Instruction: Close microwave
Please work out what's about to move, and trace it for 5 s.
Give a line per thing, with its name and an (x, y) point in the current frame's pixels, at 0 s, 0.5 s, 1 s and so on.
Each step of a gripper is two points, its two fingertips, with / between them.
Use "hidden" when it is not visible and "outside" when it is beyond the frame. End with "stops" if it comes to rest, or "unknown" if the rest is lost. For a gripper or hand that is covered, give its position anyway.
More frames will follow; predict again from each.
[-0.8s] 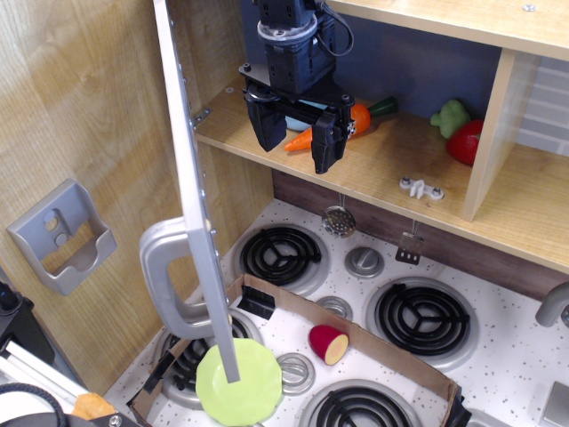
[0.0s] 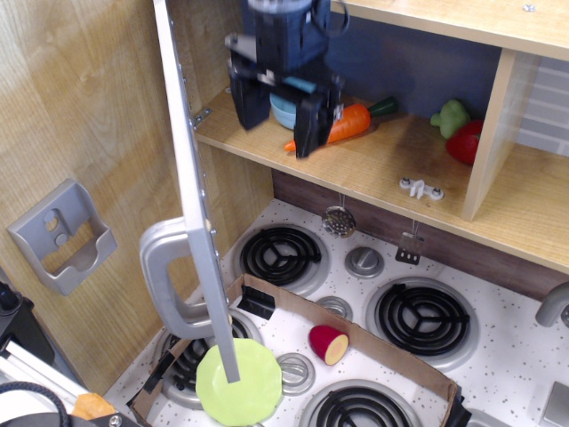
gray microwave door: (190, 191) (190, 191) (190, 191) (192, 191) (218, 187) (273, 168) (308, 147) (328, 123) (335, 111) (338, 106) (338, 106)
black robot gripper: (252, 127)/(305, 156) (194, 52)/(243, 87) (132, 30)/(175, 70) (101, 62)/(139, 104) (122, 104)/(160, 141) (178, 103)/(217, 138) (224, 113)/(265, 145) (257, 113)/(297, 145) (270, 104)/(309, 135) (274, 101)/(313, 132) (273, 113)/(314, 143)

